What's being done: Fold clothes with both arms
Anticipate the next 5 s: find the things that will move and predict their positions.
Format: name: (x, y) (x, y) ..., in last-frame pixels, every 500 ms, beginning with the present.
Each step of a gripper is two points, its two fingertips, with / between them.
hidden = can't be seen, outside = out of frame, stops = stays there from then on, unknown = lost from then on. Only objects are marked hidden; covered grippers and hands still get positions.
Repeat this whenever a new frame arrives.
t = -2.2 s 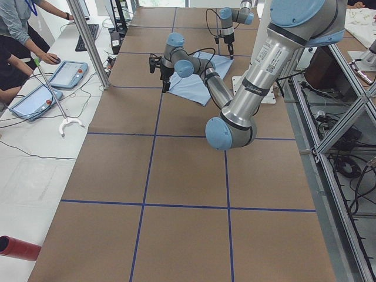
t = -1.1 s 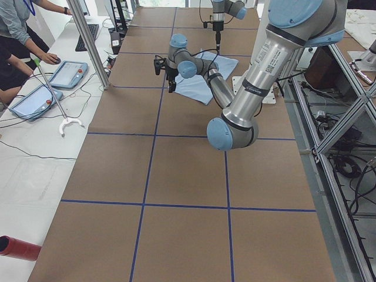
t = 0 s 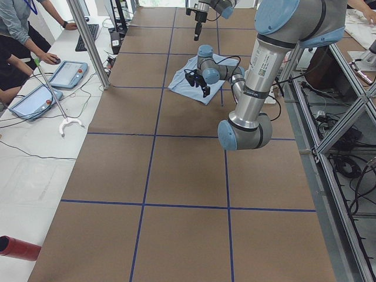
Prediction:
robot's left gripper: (204, 97)/(197, 88) (207, 102)/(200, 94) (208, 104)/(202, 97) (209, 104)/(204, 99) (207, 103)/(206, 102) (205, 101)/(204, 101) (202, 103)/(201, 102) (207, 105)/(201, 97) (211, 107)/(203, 99) (209, 106)/(205, 101) (207, 103)/(207, 103)

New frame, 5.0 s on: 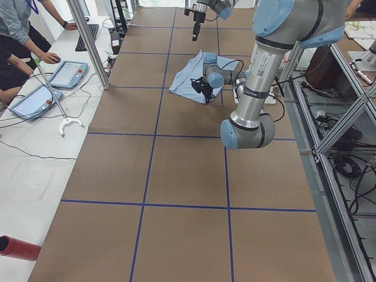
light blue cloth: (203, 77) (197, 80) (191, 84) (184, 86) (177, 87) (174, 88) (172, 88) stops
robot's left gripper: (207, 103)/(207, 103) (197, 101)/(197, 100) (178, 103)/(178, 103) (156, 105)/(156, 104) (142, 98)/(142, 98) (136, 96)/(136, 96) (132, 98)/(132, 91) (128, 96)/(129, 84) (141, 94)/(143, 83) (164, 89)/(166, 78) (171, 90)/(172, 79)
robot's right gripper: (194, 42)/(195, 41) (193, 42)/(195, 41) (193, 42)/(195, 41) (192, 42)/(194, 42) (191, 43)/(193, 42) (191, 43)/(193, 42) (191, 44)/(193, 43) (188, 48)/(190, 46) (188, 55)/(188, 51) (195, 67)/(192, 60) (202, 77)/(198, 69)

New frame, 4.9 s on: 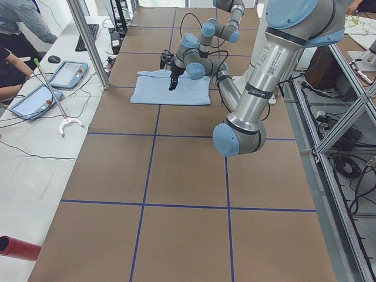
robot's left gripper: (170, 90)/(172, 78) (173, 91)/(174, 79) (176, 92)/(177, 80) (177, 92)/(178, 81) (177, 92)/(178, 81) stops
robot's right gripper: (200, 75)/(197, 68) (203, 77)/(199, 69) (203, 77)/(199, 68) (202, 76)/(198, 68) (200, 75)/(196, 66) (196, 70)/(192, 61) (191, 65)/(187, 57) (192, 72)/(188, 64) stops

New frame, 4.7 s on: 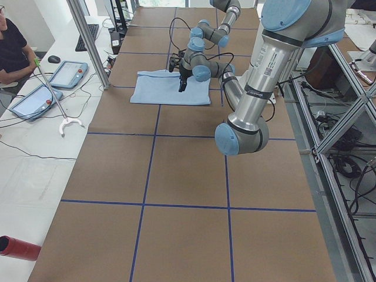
robot's left gripper: (180, 92)/(181, 80) (180, 91)/(181, 80) (180, 90)/(181, 79) (181, 90)/(181, 78) (191, 93)/(188, 81) (207, 100)/(202, 90) (210, 105)/(205, 95) (211, 107)/(206, 99) (209, 105)/(207, 101) stops
robot's right gripper: (194, 75)/(190, 66) (192, 72)/(188, 64) (188, 68)/(185, 60) (184, 65)/(181, 57) (188, 61)/(185, 54) (193, 58)/(191, 52) stops

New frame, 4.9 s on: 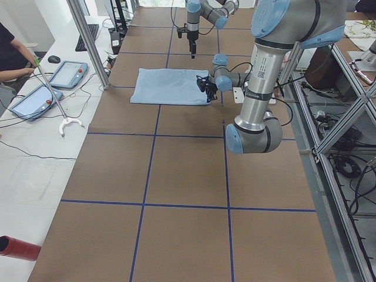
robot's left gripper: (208, 102)/(208, 102) (208, 100)/(208, 100) (209, 99)/(209, 99) (209, 98)/(209, 97) (209, 97)/(209, 97) (209, 97)/(209, 97) (209, 97)/(209, 97) (209, 97)/(209, 97) (209, 97)/(209, 97) (209, 97)/(209, 96) (211, 93)/(210, 93)
robot's right gripper: (193, 59)/(191, 53) (195, 61)/(195, 55) (202, 71)/(207, 65) (206, 76)/(212, 70) (204, 77)/(210, 71) (203, 77)/(210, 72) (204, 78)/(210, 72) (205, 78)/(210, 74) (206, 78)/(208, 76) stops

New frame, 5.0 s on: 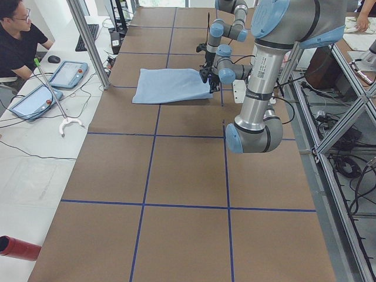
light blue cloth: (173, 86) (178, 87) (183, 88) (181, 89) (175, 89) (166, 89) (161, 89) stops
robot's left gripper: (211, 93)/(211, 93) (224, 89)/(224, 89) (223, 90)/(223, 90) (198, 85)/(198, 84) (175, 86)/(175, 86) (150, 98)/(150, 98) (142, 102)/(140, 93) (145, 102)/(142, 90) (145, 99)/(144, 89) (143, 100)/(143, 92) (143, 100)/(143, 94)
robot's right gripper: (207, 75)/(207, 75) (221, 75)/(221, 75) (215, 73)/(215, 72) (193, 69)/(193, 69) (175, 71)/(175, 71) (160, 74)/(161, 73) (151, 70)/(157, 67) (148, 67)/(155, 63) (144, 59)/(150, 55) (143, 55)/(149, 51) (143, 55)/(149, 50)

